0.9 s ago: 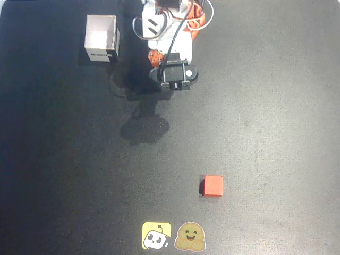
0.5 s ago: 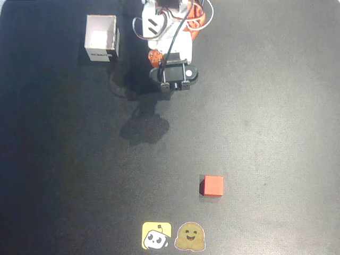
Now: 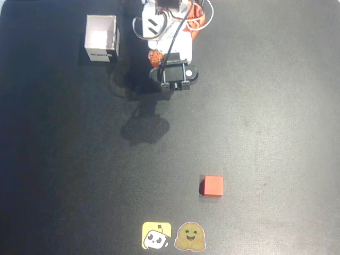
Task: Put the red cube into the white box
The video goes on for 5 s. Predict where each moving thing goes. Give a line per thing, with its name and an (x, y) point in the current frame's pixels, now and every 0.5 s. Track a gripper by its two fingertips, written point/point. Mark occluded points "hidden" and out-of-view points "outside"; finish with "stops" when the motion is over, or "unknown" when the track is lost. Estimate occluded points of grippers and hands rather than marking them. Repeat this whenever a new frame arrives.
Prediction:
red cube: (214, 186) (214, 186) (214, 186) (214, 186) (214, 186) (214, 186) (213, 186) (213, 187) (200, 175) (142, 110) (95, 54)
gripper: (172, 87)/(172, 87) (172, 87)/(172, 87) (172, 87)/(172, 87) (178, 93)/(178, 93) (207, 140)/(205, 140) (226, 164)/(205, 166) (228, 177)/(207, 177) (229, 187)/(215, 186) (218, 186)/(208, 183) (156, 139)/(148, 132) (97, 55)/(92, 45)

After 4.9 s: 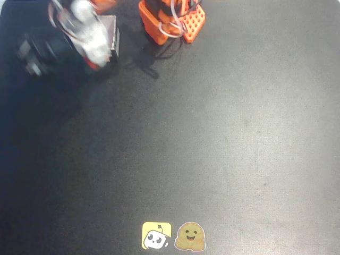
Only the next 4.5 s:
red cube: (95, 58) (99, 37) (102, 28) (104, 34) stops
gripper: (102, 65)/(97, 56) (96, 37)/(94, 27) (102, 30)/(100, 20) (102, 29)/(95, 3) (97, 85)/(97, 85) (166, 101)/(166, 101) (171, 109)/(171, 109) (173, 88)/(172, 88) stops

